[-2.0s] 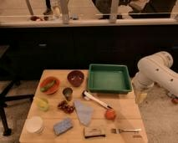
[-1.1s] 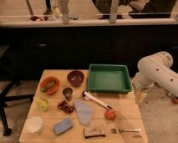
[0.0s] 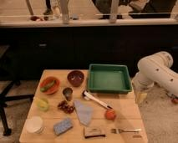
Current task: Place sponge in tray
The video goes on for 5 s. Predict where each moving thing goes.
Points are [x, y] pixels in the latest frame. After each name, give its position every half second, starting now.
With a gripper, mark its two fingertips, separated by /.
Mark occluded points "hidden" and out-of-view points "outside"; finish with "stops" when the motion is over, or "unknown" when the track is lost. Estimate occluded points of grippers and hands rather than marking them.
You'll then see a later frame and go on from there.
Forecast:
robot's right gripper: [137, 103]/[132, 83] [137, 103]/[132, 83] [137, 104]/[131, 83] [124, 109]/[116, 88] [111, 116]/[103, 95] [108, 117]/[100, 97] [106, 120]/[98, 99] [89, 133]/[79, 112] [78, 139]/[67, 119] [71, 138]/[60, 119] [71, 134]/[62, 115]

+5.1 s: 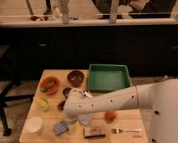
blue sponge: [63, 127] [63, 127] [63, 127] [63, 127] [63, 127] [63, 127] [65, 127] [66, 127] [65, 125] [63, 120] [60, 109]
robot's right gripper: [71, 134]/[62, 115] [72, 135]/[64, 117] [72, 135]/[64, 116] [73, 134]/[64, 116] [72, 134]/[64, 117] [70, 128]/[67, 121] [70, 125]/[70, 124] [73, 125]/[72, 124] [71, 122]/[71, 121] [69, 118]/[69, 117] [67, 107]/[66, 106]

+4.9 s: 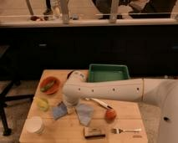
blue sponge: [61, 111] [61, 107] [62, 105] [64, 102] [69, 95] [75, 87] [77, 85] [80, 80] [88, 71] [94, 71] [97, 72]
robot's right gripper: [67, 109]/[67, 108] [67, 103]/[67, 102] [67, 103]/[67, 102] [70, 99]/[70, 98] [78, 89]/[77, 87] [82, 85]/[82, 84] [82, 85]/[82, 84] [85, 80]/[85, 79] [94, 71]/[94, 70] [98, 73]/[99, 72] [102, 74]/[103, 73]

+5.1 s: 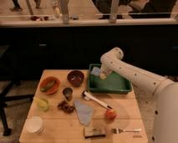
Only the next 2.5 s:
blue sponge: [98, 72] [102, 73] [103, 74] [103, 74] [102, 74] [106, 83]
robot's right gripper: [103, 75]/[104, 74] [107, 76]/[107, 75] [108, 77]/[109, 76] [106, 80]/[110, 74] [104, 83]/[112, 71] [104, 83]/[112, 70]

